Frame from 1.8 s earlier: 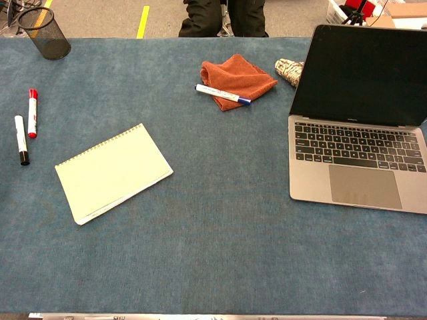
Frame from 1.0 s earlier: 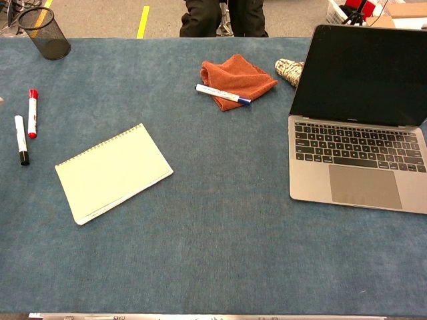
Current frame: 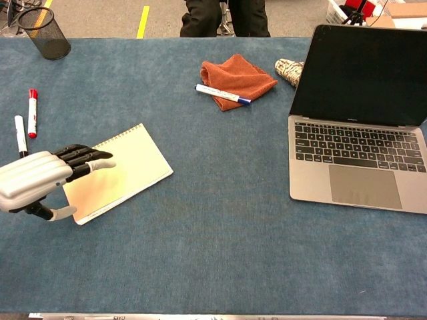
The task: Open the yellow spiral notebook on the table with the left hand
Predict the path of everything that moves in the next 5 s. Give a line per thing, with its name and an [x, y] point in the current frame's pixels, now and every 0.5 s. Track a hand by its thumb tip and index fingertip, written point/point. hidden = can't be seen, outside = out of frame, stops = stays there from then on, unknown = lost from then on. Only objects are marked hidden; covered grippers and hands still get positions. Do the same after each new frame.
yellow spiral notebook: [112, 173] [112, 173] [112, 173] [117, 153] [123, 135] [123, 134] [123, 134] [123, 134] [124, 134] [123, 140] [116, 160]
white five-fingered robot hand: [76, 209]/[115, 164] [98, 217]/[137, 173] [97, 219]/[135, 177] [89, 190]/[120, 144] [88, 149]/[111, 103] [98, 135]/[112, 98] [114, 119]/[120, 94] [150, 108]/[146, 95] [158, 117]/[151, 105] [163, 128]/[157, 115] [159, 162]/[159, 142]

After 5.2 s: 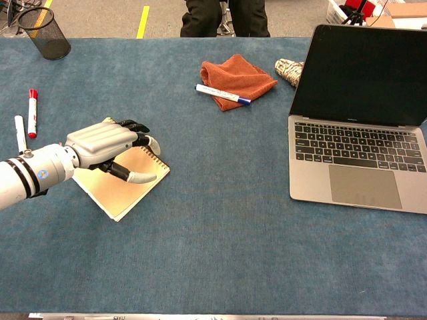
yellow spiral notebook: [113, 167] [113, 167] [113, 167] [113, 167] [118, 165] [131, 161] [131, 161] [131, 161] [131, 161] [134, 160] [135, 160]
white five-fingered robot hand: [156, 177]/[159, 154] [85, 183]/[130, 142] [66, 178]/[110, 135] [61, 171]/[102, 129] [70, 157]/[106, 115] [85, 143]/[119, 98] [69, 164]/[104, 116] [82, 174]/[117, 126] [95, 176]/[129, 129] [101, 175]/[135, 128] [99, 176]/[133, 130]

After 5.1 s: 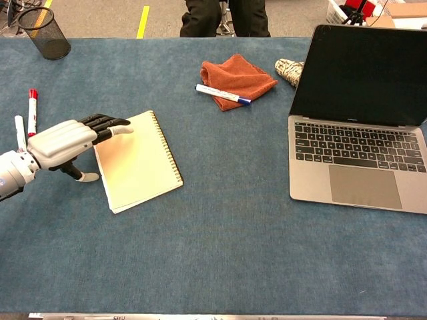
yellow spiral notebook: [135, 160] [145, 157] [161, 152] [171, 149] [174, 149] [178, 152] [181, 155] [179, 156] [142, 155] [114, 153] [127, 159]
white five-fingered robot hand: [99, 177]/[133, 130] [115, 171]/[146, 130] [133, 164]/[158, 128] [151, 150]/[168, 139] [154, 157]/[159, 156] [163, 153]/[168, 152] [173, 145]/[178, 145] [169, 139]/[174, 139] [118, 137]/[124, 137] [110, 136]/[116, 138] [157, 148]/[161, 153]

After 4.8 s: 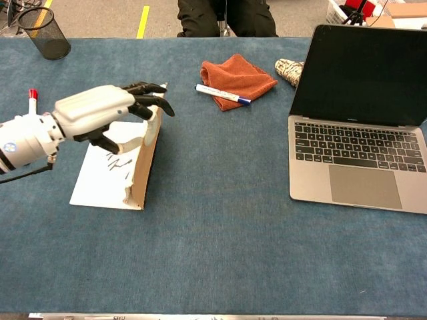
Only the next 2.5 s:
yellow spiral notebook: [120, 157] [137, 162] [141, 169] stops
white five-fingered robot hand: [142, 140]/[147, 145] [179, 160]/[183, 166] [191, 175]/[216, 161] [155, 145]/[180, 110] [63, 119]/[78, 76] outside

